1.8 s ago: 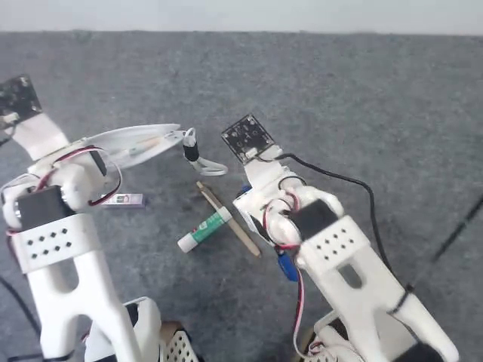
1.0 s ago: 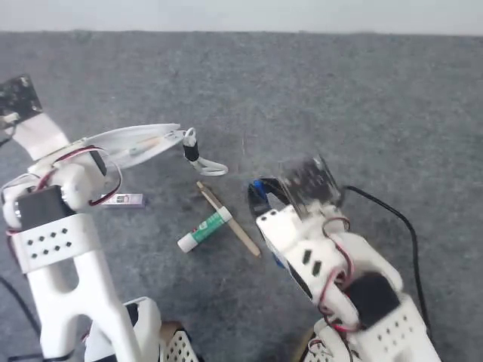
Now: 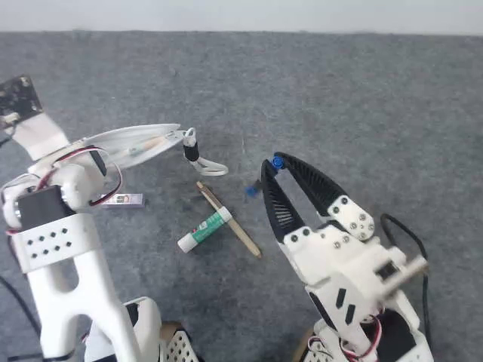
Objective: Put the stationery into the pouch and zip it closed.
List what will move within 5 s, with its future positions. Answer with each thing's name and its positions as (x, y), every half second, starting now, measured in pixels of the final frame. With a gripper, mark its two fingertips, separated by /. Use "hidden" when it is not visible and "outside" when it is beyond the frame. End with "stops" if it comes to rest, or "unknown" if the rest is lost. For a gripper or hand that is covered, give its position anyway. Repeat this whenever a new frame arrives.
white translucent zipper pouch: (127, 149) (127, 150) (128, 152) (128, 152) (129, 152) (129, 152) (130, 153) (131, 153) (129, 154) (115, 156) (98, 158)
blue pen: (264, 177) (243, 163) (222, 148) (191, 142) (160, 136) (141, 134) (141, 140) (141, 146) (140, 151) (126, 154) (105, 157)
left gripper: (88, 163)/(85, 157) (88, 164)/(85, 158) (88, 165)/(85, 159) (89, 165)/(86, 159) (90, 165)/(87, 159) (91, 165)/(88, 159) (91, 166)/(88, 160) (92, 166)/(89, 160) (90, 167)/(87, 161) (77, 170)/(73, 164) (61, 173)/(57, 167)
right gripper: (266, 160)/(276, 153) (246, 148)/(256, 140) (226, 136)/(236, 127) (190, 126)/(200, 118) (154, 117)/(163, 109) (134, 117)/(146, 106) (140, 133)/(158, 112) (145, 149)/(171, 118) (170, 169)/(200, 133) (203, 189)/(233, 159) (208, 205)/(236, 183)

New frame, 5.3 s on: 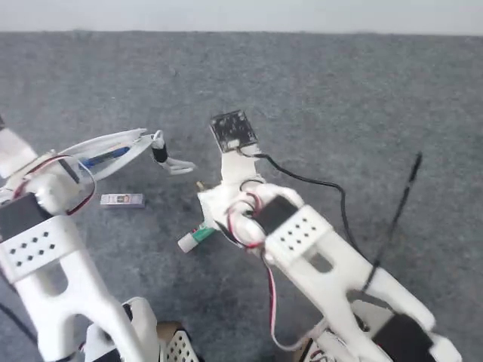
green and white glue stick: (205, 229) (203, 232) (201, 233) (200, 240) (203, 251) (205, 254) (208, 256) (207, 251) (206, 246) (204, 238) (200, 230)
right gripper: (211, 215)/(240, 198) (206, 219)/(236, 210) (201, 222)/(230, 218) (200, 224)/(222, 222) (200, 228)/(215, 229) (198, 231)/(214, 231) (197, 235)/(212, 233) (196, 228)/(211, 226) (195, 222)/(211, 219) (192, 214)/(208, 208) (187, 206)/(206, 196)

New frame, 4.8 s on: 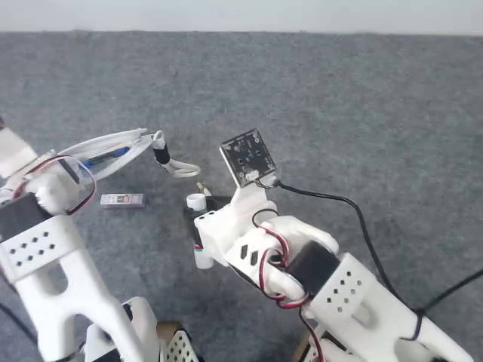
white translucent zipper pouch: (98, 158) (110, 154) (126, 151) (132, 150) (136, 151) (136, 151) (135, 151) (134, 152) (134, 153) (134, 152) (125, 157)
blue pen: (105, 157) (112, 154) (126, 149) (132, 148) (136, 148) (136, 148) (136, 148) (136, 150) (136, 151) (135, 150) (128, 155)
green and white glue stick: (200, 232) (201, 228) (204, 219) (191, 204) (163, 185) (135, 158) (135, 149) (140, 149) (137, 150) (106, 159) (100, 162)
left gripper: (61, 173)/(57, 167) (73, 170)/(69, 164) (88, 167)/(85, 161) (94, 166)/(91, 160) (98, 165)/(95, 159) (98, 165)/(95, 159) (98, 165)/(95, 159) (97, 166)/(94, 160) (96, 166)/(93, 160) (96, 166)/(93, 160) (85, 169)/(82, 163)
right gripper: (187, 207)/(205, 198) (186, 205)/(208, 195) (191, 201)/(213, 187) (182, 197)/(203, 178) (152, 184)/(173, 162) (120, 157)/(140, 136) (120, 146)/(139, 127) (126, 144)/(145, 128) (131, 144)/(150, 128) (140, 145)/(159, 124) (153, 158)/(171, 135)

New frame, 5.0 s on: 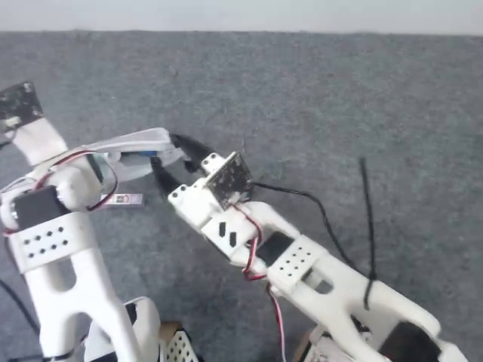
white translucent zipper pouch: (125, 157) (106, 164) (61, 175) (32, 184) (21, 189) (21, 189) (19, 188) (28, 179) (43, 167) (58, 162) (69, 170)
blue pen: (128, 155) (110, 160) (67, 175) (37, 191) (26, 197) (26, 197) (24, 196) (33, 186) (49, 170) (64, 165) (78, 176)
green and white glue stick: (100, 162) (85, 168) (40, 185) (13, 198) (5, 206) (5, 206) (4, 205) (12, 198) (25, 185) (37, 179) (47, 183)
left gripper: (85, 169)/(82, 163) (66, 174)/(62, 168) (26, 194)/(21, 189) (5, 207)/(1, 201) outside outside outside outside outside (24, 191)/(19, 186) (32, 189)/(27, 184)
right gripper: (153, 158)/(171, 135) (165, 158)/(183, 140) (159, 182)/(177, 161) (140, 204)/(153, 181) (127, 213)/(138, 189) (126, 213)/(135, 189) (126, 210)/(132, 191) (138, 207)/(143, 192) (160, 204)/(166, 189) (189, 198)/(196, 184) (229, 189)/(239, 175)

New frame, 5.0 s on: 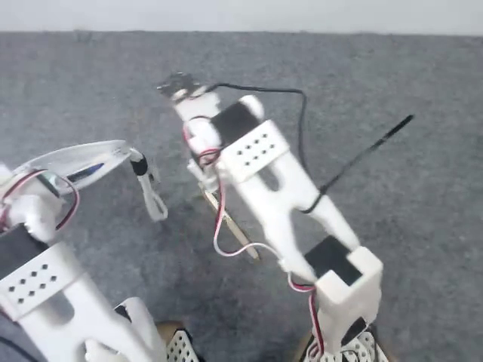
white translucent zipper pouch: (69, 170) (69, 170) (70, 170) (71, 170) (71, 170) (71, 170) (71, 170) (71, 170) (71, 170) (108, 173) (115, 172)
blue pen: (78, 176) (78, 175) (79, 175) (80, 175) (80, 175) (80, 175) (80, 175) (80, 175) (80, 175) (114, 173) (122, 170)
green and white glue stick: (47, 183) (47, 183) (47, 183) (48, 183) (48, 183) (48, 183) (48, 183) (48, 183) (48, 183) (85, 179) (93, 173)
purple rectangular eraser: hidden hidden (276, 205) (280, 203) (285, 204) (285, 203) (287, 200) (285, 204) (282, 207) (272, 204) (263, 183)
left gripper: (32, 189)/(27, 184) (32, 189)/(27, 184) (32, 189)/(28, 184) (34, 190)/(29, 185) (34, 190)/(29, 185) (34, 190)/(29, 185) (34, 190)/(29, 185) (34, 190)/(29, 185) (34, 190)/(29, 185) (66, 186)/(62, 180) (72, 186)/(69, 179)
right gripper: (229, 189)/(239, 175) (247, 197)/(257, 180) (262, 204)/(274, 185) (266, 207)/(279, 186) (271, 211)/(283, 189) (269, 209)/(282, 189) (273, 207)/(281, 189) (271, 205)/(279, 191) (266, 207)/(275, 193) (258, 198)/(269, 188) (251, 176)/(264, 167)

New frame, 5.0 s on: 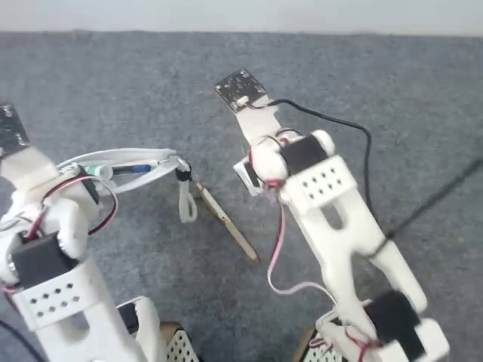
purple rectangular eraser: (263, 183) (252, 179) (222, 196) (178, 210) (161, 195) (162, 192) (153, 185) (143, 177) (134, 174) (124, 178) (121, 178)
right gripper: (251, 176)/(264, 167) (232, 175)/(251, 161) (200, 196)/(219, 177) (162, 212)/(178, 192) (146, 199)/(162, 178) (151, 198)/(165, 176) (139, 191)/(153, 170) (128, 183)/(141, 163) (122, 177)/(136, 156) (125, 171)/(141, 150) (134, 176)/(151, 157)

